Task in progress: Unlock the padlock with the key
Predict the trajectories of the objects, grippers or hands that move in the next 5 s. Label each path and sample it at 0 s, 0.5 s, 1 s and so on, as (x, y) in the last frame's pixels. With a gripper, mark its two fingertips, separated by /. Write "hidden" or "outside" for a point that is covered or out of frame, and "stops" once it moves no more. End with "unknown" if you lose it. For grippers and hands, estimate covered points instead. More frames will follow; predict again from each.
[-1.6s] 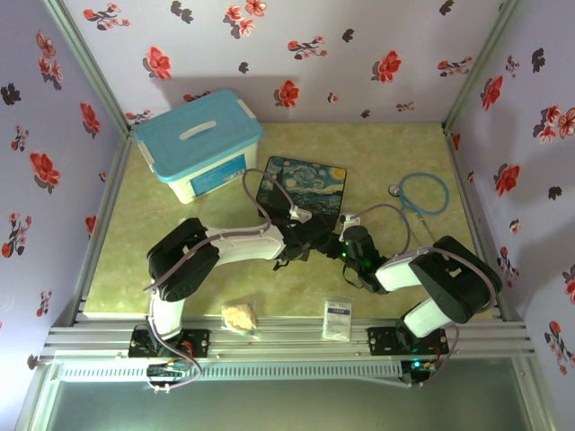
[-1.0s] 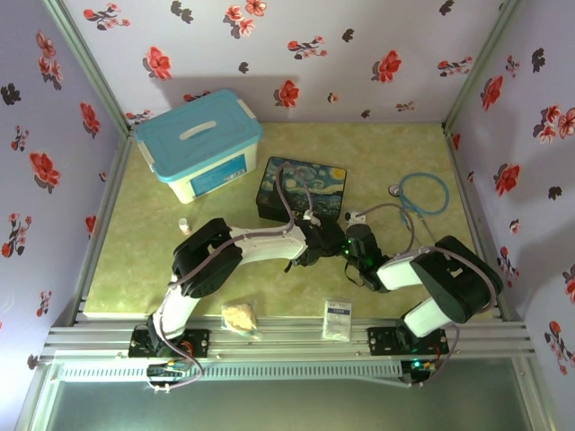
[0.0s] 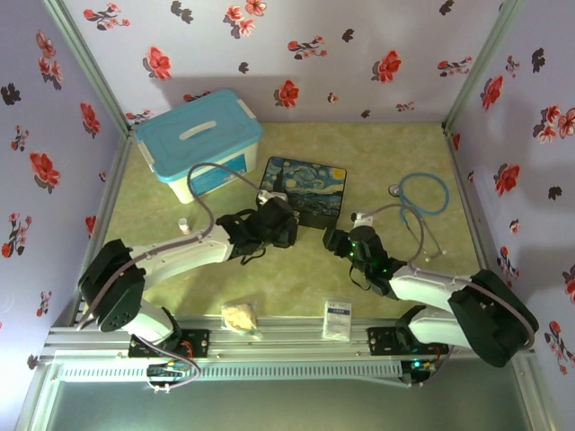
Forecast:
Starry Night tin box: (301, 192) (301, 192) (301, 192) (302, 191) (303, 191) (305, 191) (306, 190) (307, 187) (307, 183) stops
brass padlock: hidden hidden (290, 231) (295, 230) (298, 230) (299, 229) (300, 229) (302, 224) (304, 219) stops
small metal key: hidden hidden hidden hidden (300, 251) (300, 250) (300, 250) (298, 244) (297, 238) stops
robot's left gripper: (270, 226)/(291, 229) (265, 237)/(282, 235) (258, 233)/(274, 230) (257, 234)/(273, 230) (258, 216)/(276, 213) (256, 192)/(275, 190) (264, 189)/(277, 188) stops
robot's right gripper: (328, 230)/(342, 233) (299, 235)/(313, 236) (288, 235)/(302, 236) (293, 235)/(299, 235) (295, 234)/(298, 234) (297, 235)/(300, 236) (298, 232)/(301, 233) (297, 225)/(299, 226) (301, 218)/(303, 219) stops

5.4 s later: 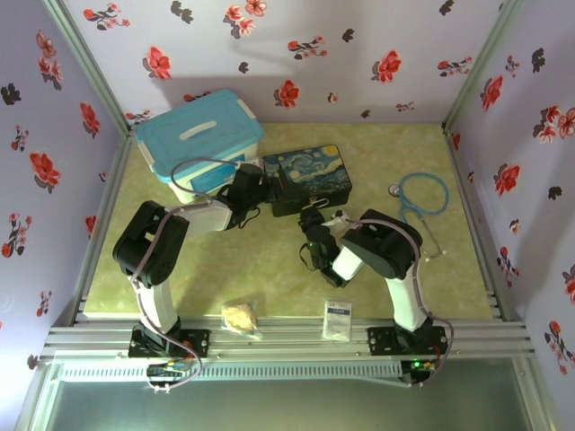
brass padlock: (312, 208) (331, 209) (331, 224) (336, 234) (347, 238) (352, 243) stops
small metal key: (300, 224) (321, 222) (322, 234) (328, 241) (340, 246) (347, 252) stops
robot's left gripper: (267, 188)/(276, 185) (265, 187)/(275, 185) (263, 184)/(275, 183) (260, 184)/(273, 182) (259, 183)/(273, 181) (259, 183)/(273, 181) (253, 185)/(271, 183) (255, 209)/(279, 211) (250, 219)/(275, 220) (212, 199)/(245, 202) (153, 220)/(189, 217)
robot's right gripper: (310, 205)/(311, 208) (326, 205)/(327, 207) (321, 224)/(322, 226) (330, 231)/(335, 236) (341, 237)/(346, 239) (353, 244)/(358, 245) (348, 249)/(360, 248) (346, 244)/(356, 243) (340, 247)/(349, 246) (367, 194)/(398, 203) (391, 211)/(423, 218)

